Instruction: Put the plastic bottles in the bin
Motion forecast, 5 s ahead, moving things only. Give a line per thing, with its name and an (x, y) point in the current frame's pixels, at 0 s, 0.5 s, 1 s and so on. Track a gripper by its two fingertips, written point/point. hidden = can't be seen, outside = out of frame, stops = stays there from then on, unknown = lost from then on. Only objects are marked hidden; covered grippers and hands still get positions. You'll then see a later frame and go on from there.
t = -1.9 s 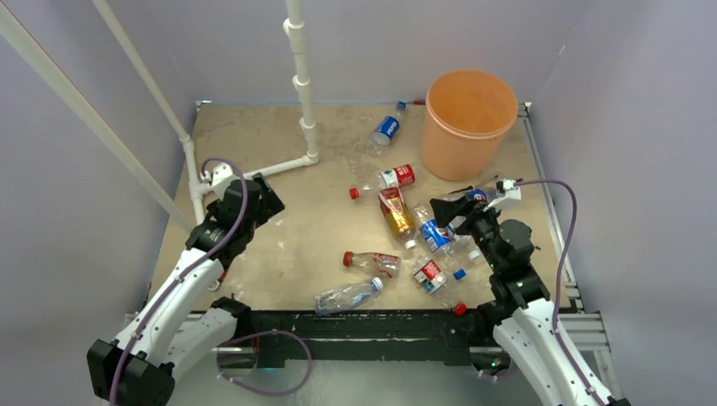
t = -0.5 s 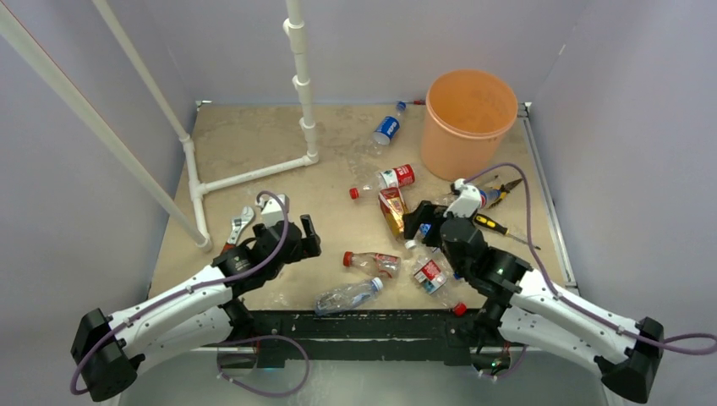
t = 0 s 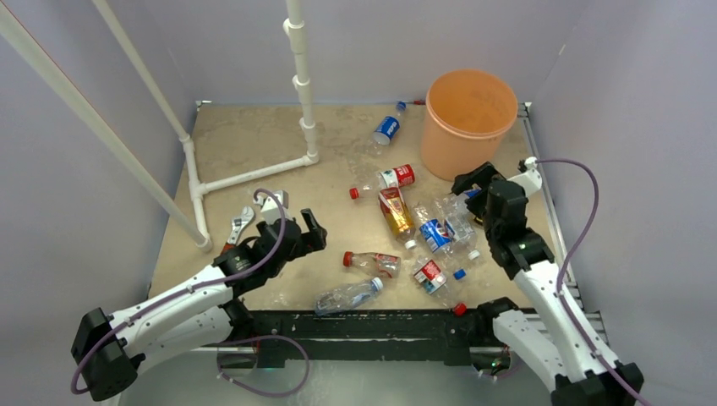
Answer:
large Pepsi bottle: (479, 197) (479, 199) (476, 191) (473, 183) (465, 174) (438, 182) (393, 200) (368, 208) (363, 207) (359, 207) (352, 208)
robot's left gripper: (295, 238)/(324, 231) (293, 242)/(322, 234) (294, 244)/(323, 236) (293, 246)/(320, 238) (294, 240)/(323, 233) (306, 207)/(334, 202) (341, 184)/(358, 199) (357, 191)/(366, 213) (364, 210)/(369, 226) (372, 212)/(372, 222) (362, 210)/(363, 219)
robot's right gripper: (459, 176)/(483, 197) (459, 188)/(474, 213) (461, 191)/(472, 213) (462, 189)/(472, 206) (436, 201)/(451, 203) (425, 218)/(439, 203) (394, 239)/(399, 218) (356, 251)/(361, 230) (354, 242)/(362, 222) (355, 248)/(363, 227) (358, 254)/(371, 223)

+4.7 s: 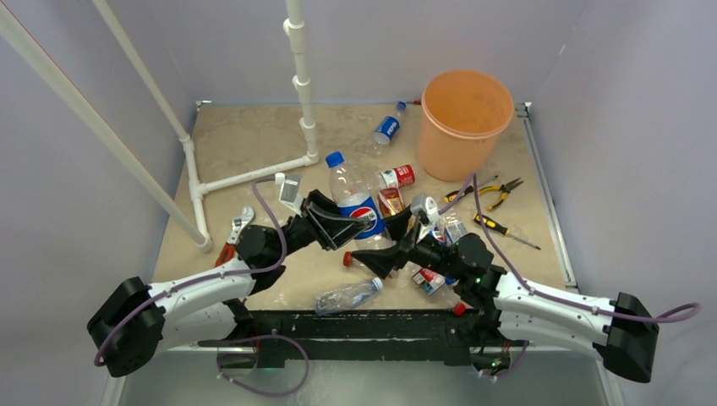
large Pepsi bottle: (356, 206) (349, 210) (341, 214) (338, 219) (346, 225) (358, 221) (370, 217) (390, 198) (429, 139) (451, 83) (455, 87)
robot's left gripper: (371, 214)/(371, 221) (347, 212)/(352, 220) (340, 220)/(348, 228) (345, 225)/(352, 234) (349, 230)/(354, 241) (350, 229)/(355, 240) (350, 230)/(355, 241) (312, 198)/(335, 228) (316, 201)/(337, 226) (317, 201)/(336, 219) (316, 204)/(335, 218)
robot's right gripper: (352, 252)/(361, 225) (384, 244)/(397, 211) (369, 229)/(386, 203) (362, 210)/(382, 184) (347, 200)/(365, 183) (353, 185)/(364, 176) (350, 185)/(357, 179) (418, 167)/(427, 161) (459, 110)/(472, 109) (474, 47)/(489, 51) (480, 48)/(493, 52)

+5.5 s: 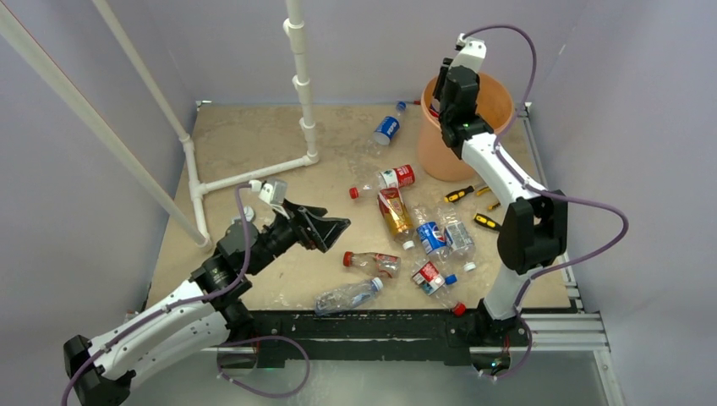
large Pepsi bottle: (444, 99) hidden hidden (462, 130) stops
gold and red label bottle: (395, 216) (395, 216) (395, 216) (395, 216) (395, 216) (395, 216) (395, 217) (392, 219) (389, 220) (388, 222) (369, 228)
robot's left gripper: (327, 209)/(348, 219) (328, 213)/(348, 224) (329, 213)/(349, 224) (330, 214)/(350, 224) (332, 215)/(354, 222) (335, 221)/(358, 223) (331, 225)/(353, 226) (325, 228)/(348, 229) (325, 227)/(348, 229) (326, 227)/(348, 229) (311, 203)/(336, 203)
robot's right gripper: (445, 75)/(456, 77) (437, 89)/(447, 91) (430, 95)/(452, 98) (431, 84)/(456, 89) (469, 38)/(497, 47) (416, 179)/(432, 178) (384, 209)/(402, 207) (383, 215)/(405, 213) (380, 220)/(400, 217) (379, 230)/(398, 226) (356, 231)/(372, 219)

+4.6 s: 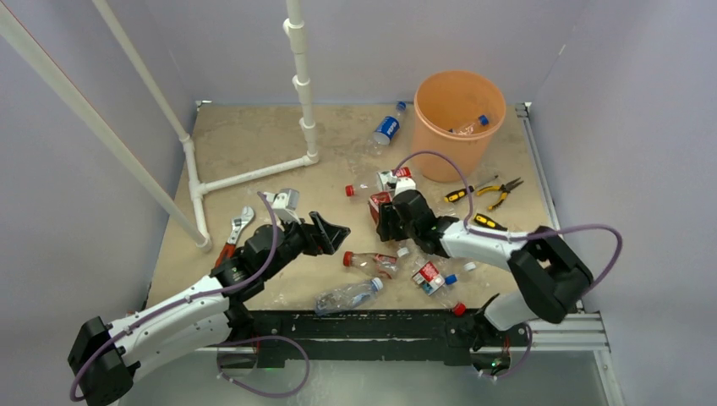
gold and red label bottle: (389, 222) (362, 230) (358, 247) (358, 264) (355, 266) (352, 264) (353, 261) (354, 259) (348, 246) (332, 213) (320, 192)
robot's left gripper: (326, 227)/(348, 229) (305, 192)/(330, 193) (296, 177)/(324, 198) (314, 201)/(331, 236) (338, 227)/(340, 269) (345, 246)/(341, 285) (348, 259)/(343, 288) (348, 258)/(343, 285) (337, 231)/(339, 258) (313, 190)/(317, 206) (314, 194)/(308, 208)
robot's right gripper: (378, 229)/(396, 225) (351, 244)/(366, 228) (344, 272)/(354, 250) (352, 286)/(356, 261) (352, 289)/(355, 263) (350, 291)/(351, 264) (348, 291)/(350, 264) (346, 297)/(348, 257) (371, 258)/(383, 217) (415, 218)/(423, 193) (390, 202)/(396, 185)

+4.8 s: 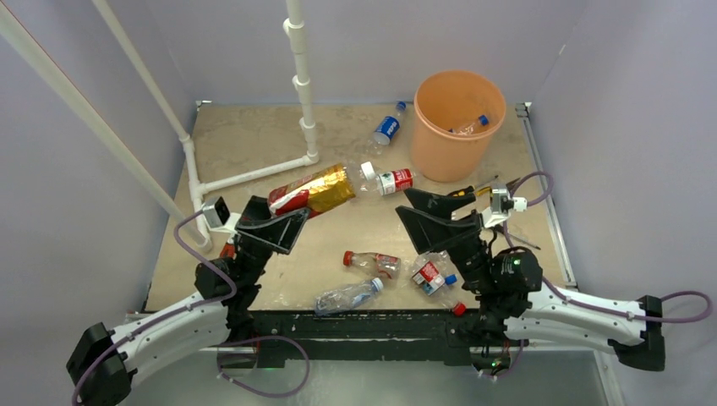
gold and red label bottle: (320, 191) (320, 193) (323, 197) (327, 202) (327, 206) (333, 216) (345, 233) (355, 246) (358, 242) (352, 246) (351, 245)
robot's left gripper: (312, 192)/(309, 207) (318, 195)/(311, 208) (315, 198)/(306, 213) (322, 202)/(312, 216) (324, 203)/(314, 217) (293, 202)/(278, 231) (328, 174)/(342, 220) (357, 222)/(356, 266) (364, 240)/(360, 271) (363, 238)/(360, 260) (360, 234)/(357, 258)
robot's right gripper: (396, 206)/(404, 188) (374, 194)/(378, 178) (365, 188)/(370, 174) (359, 179)/(362, 174) (360, 180)/(362, 175) (388, 171)/(392, 164) (362, 189)/(371, 178) (340, 222)/(345, 208) (341, 215)/(346, 200) (339, 224)/(343, 209) (351, 228)/(357, 201)

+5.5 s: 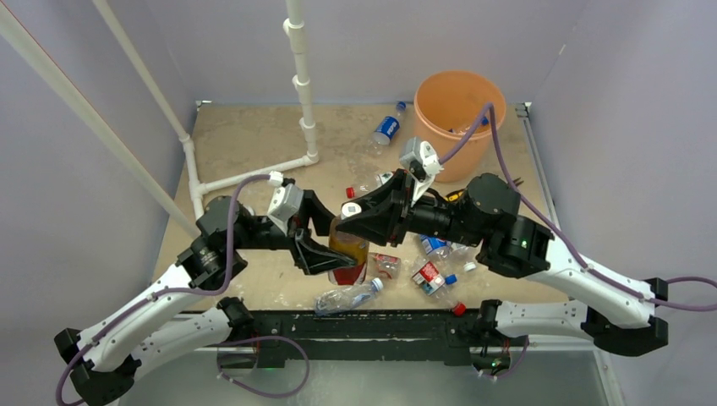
gold and red label bottle: (350, 244) (412, 149) (461, 107) hidden hidden hidden hidden hidden hidden hidden hidden
robot's left gripper: (359, 235)/(357, 259) (318, 199)/(336, 231) (296, 205)/(317, 223) (304, 208)/(326, 220) (305, 214)/(327, 222) (304, 216)/(326, 223) (303, 218)/(327, 224) (300, 225)/(328, 223) (298, 244)/(329, 242) (300, 248)/(328, 245) (308, 247)/(335, 244)
robot's right gripper: (337, 218)/(340, 210) (415, 121)/(429, 119) (485, 67)/(497, 72) (466, 87)/(477, 90) (455, 101)/(466, 104) (448, 88)/(481, 98) (478, 47)/(510, 60) (414, 179)/(430, 176) (377, 233)/(402, 227) (360, 261)/(387, 247) (368, 267)/(391, 254)

